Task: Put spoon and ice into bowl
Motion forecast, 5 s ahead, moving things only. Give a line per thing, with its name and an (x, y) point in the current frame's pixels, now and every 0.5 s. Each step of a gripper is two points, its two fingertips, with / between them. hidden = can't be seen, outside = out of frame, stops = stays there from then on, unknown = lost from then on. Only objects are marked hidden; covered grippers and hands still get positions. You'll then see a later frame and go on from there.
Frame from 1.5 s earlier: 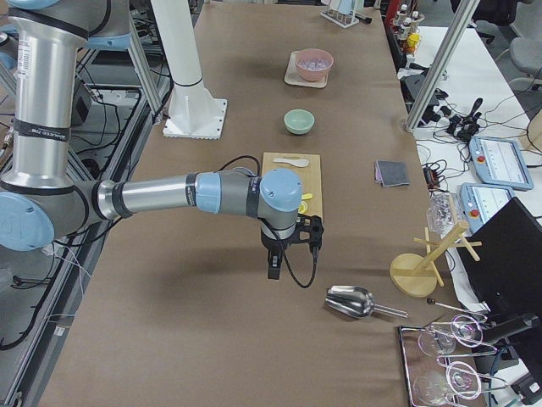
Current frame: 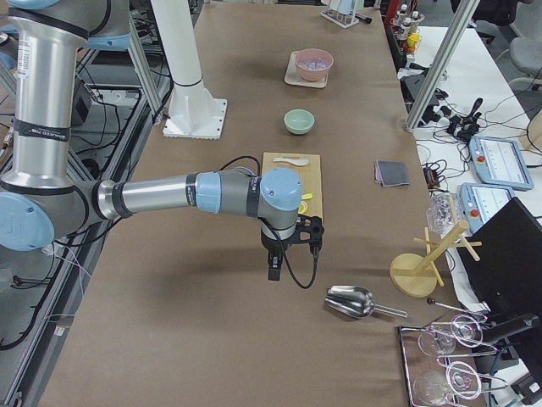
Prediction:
robot's left gripper: outside outside outside outside outside (330, 2)/(325, 8) (327, 32)/(325, 38) (325, 54)/(323, 60) (324, 60)/(321, 67) (323, 62)/(321, 68) (321, 66)/(320, 71)
robot's right gripper: (276, 246)/(274, 275) (275, 246)/(272, 275) (274, 246)/(272, 276) (275, 246)/(273, 276) (286, 237)/(285, 267) (304, 218)/(307, 246) (306, 223)/(310, 252) (307, 223)/(309, 252) stops

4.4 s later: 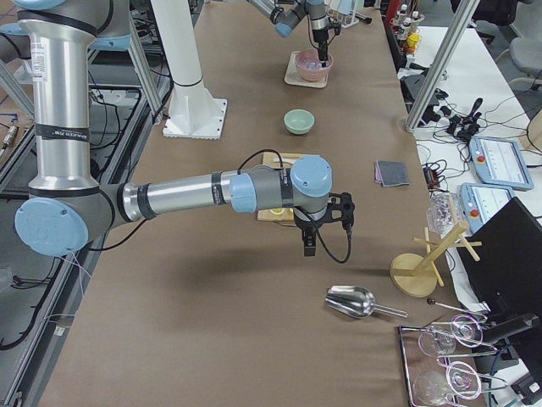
clear ice cube: (322, 67) (322, 67) (322, 67) (324, 64) (328, 60) (332, 56) hidden hidden hidden hidden hidden
robot's left gripper: (323, 62)/(321, 68) (322, 65)/(320, 70) (321, 67)/(319, 72) (320, 67)/(318, 70) (323, 58)/(322, 61) (329, 53)/(329, 56) (327, 68)/(328, 69) (308, 97)/(309, 98) (303, 111)/(304, 113) (302, 115)/(303, 118) (306, 104)/(307, 109)
robot's right gripper: (307, 221)/(309, 250) (308, 220)/(309, 249) (309, 219)/(310, 247) (309, 218)/(310, 247) (311, 213)/(312, 242) (312, 201)/(314, 228) (317, 170)/(316, 193) (309, 151)/(307, 170) (297, 143)/(296, 161) (291, 141)/(290, 158) (290, 143)/(289, 160)

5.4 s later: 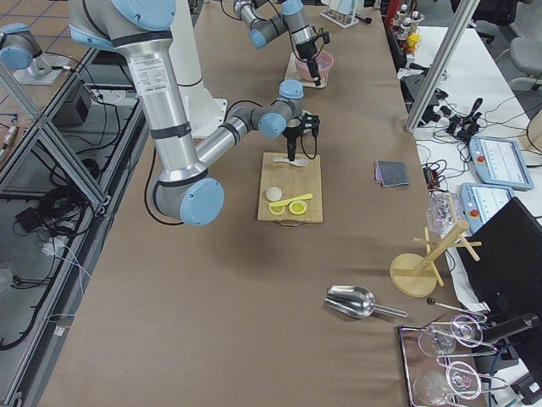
white spoon: (292, 162) (292, 162) (292, 162) (293, 155) (295, 140) (297, 125) stops
robot's left gripper: (317, 82)/(317, 87) (328, 64)/(328, 68) (332, 60)/(332, 65) (332, 60)/(332, 65) (333, 56)/(334, 60) (347, 19)/(346, 26) (347, 1)/(347, 9) (346, 2)/(347, 10) (345, 4)/(345, 12) (340, 6)/(339, 16) (333, 7)/(331, 17)
robot's right gripper: (292, 145)/(291, 161) (290, 150)/(290, 165) (288, 154)/(287, 166) (285, 160)/(285, 166) (288, 151)/(288, 154) (294, 125)/(294, 128) (292, 116)/(293, 119) (289, 115)/(289, 118) (289, 107)/(290, 117) (306, 112)/(311, 126) (315, 149)/(325, 166)

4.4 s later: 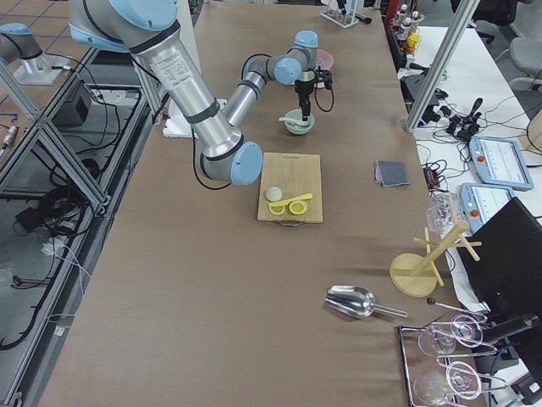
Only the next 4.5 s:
robot's left gripper: (341, 6)/(341, 15) (335, 8)/(333, 17) (324, 2)/(322, 11) outside outside outside stops
robot's right gripper: (301, 108)/(305, 121) (314, 136)/(323, 152) (313, 181)/(326, 201) (307, 209)/(319, 232) (301, 250)/(308, 278) (288, 267)/(291, 296) (291, 261)/(294, 291) stops

